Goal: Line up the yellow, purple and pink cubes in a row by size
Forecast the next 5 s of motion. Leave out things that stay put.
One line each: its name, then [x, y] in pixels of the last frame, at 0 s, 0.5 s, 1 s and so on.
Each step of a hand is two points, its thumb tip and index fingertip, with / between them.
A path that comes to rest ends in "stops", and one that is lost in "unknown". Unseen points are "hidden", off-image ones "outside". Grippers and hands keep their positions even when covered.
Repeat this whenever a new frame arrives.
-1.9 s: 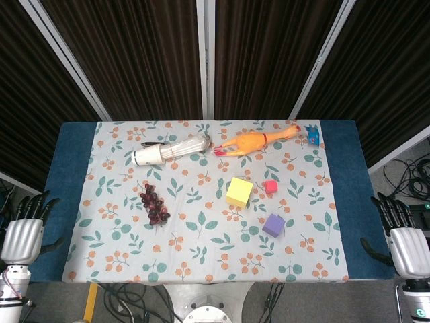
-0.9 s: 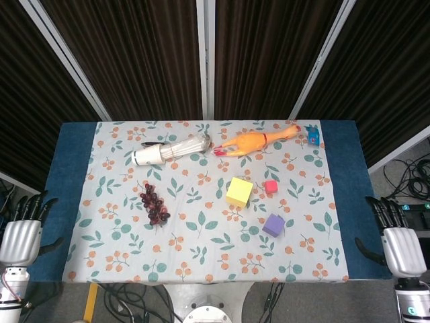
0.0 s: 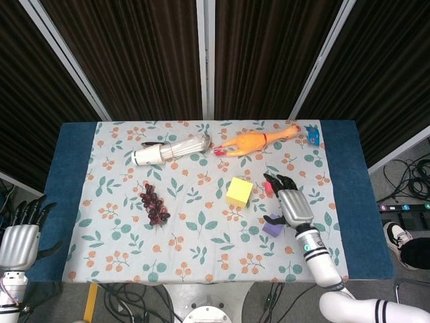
yellow cube: [239, 192] [239, 192] [238, 191] [232, 191] [216, 196] stops
purple cube: [273, 225] [273, 225] hidden hidden [273, 225] [273, 225] [273, 225] [273, 225] [273, 225] [275, 217] [260, 199]
right robot hand: [263, 216]/[264, 174] [246, 207]/[247, 170] [240, 202]/[238, 170] [231, 201]/[227, 172] [216, 207]/[208, 178] [223, 209]/[213, 176] [268, 217]/[253, 186] [290, 233]/[271, 207] [283, 232]/[269, 212] [282, 224]/[272, 204] [266, 207]/[261, 186]

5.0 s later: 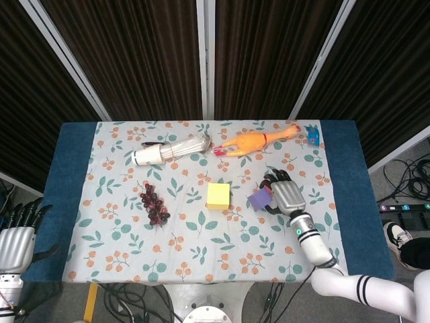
purple cube: [260, 199] [249, 197] [243, 196] [240, 196] [239, 196] [239, 196] [238, 198] stops
right robot hand: [266, 207]/[261, 186] [254, 205]/[250, 185] [248, 204]/[245, 183] [252, 203]/[249, 175] [258, 198]/[254, 166] [251, 197]/[248, 162] [247, 199]/[242, 164] [243, 201]/[239, 166] [255, 196]/[251, 163] [278, 195]/[275, 175] [273, 192]/[271, 177]

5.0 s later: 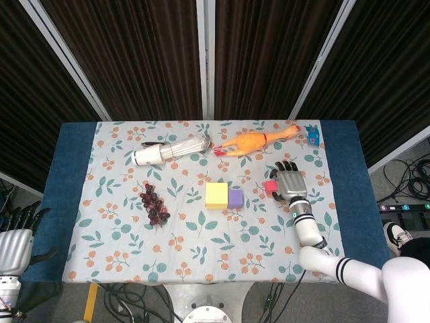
pink cube: [271, 186] [269, 188] [259, 197] [251, 197] [249, 198] [248, 198] [248, 198] [248, 198] [247, 198] stops
right robot hand: [273, 192]/[271, 177] [271, 194]/[269, 181] [261, 204]/[259, 190] [253, 203]/[251, 190] [250, 204]/[249, 190] [251, 205]/[247, 183] [265, 195]/[263, 169] [255, 202]/[254, 171] [253, 201]/[251, 170] [254, 199]/[253, 168] [277, 200]/[277, 169]

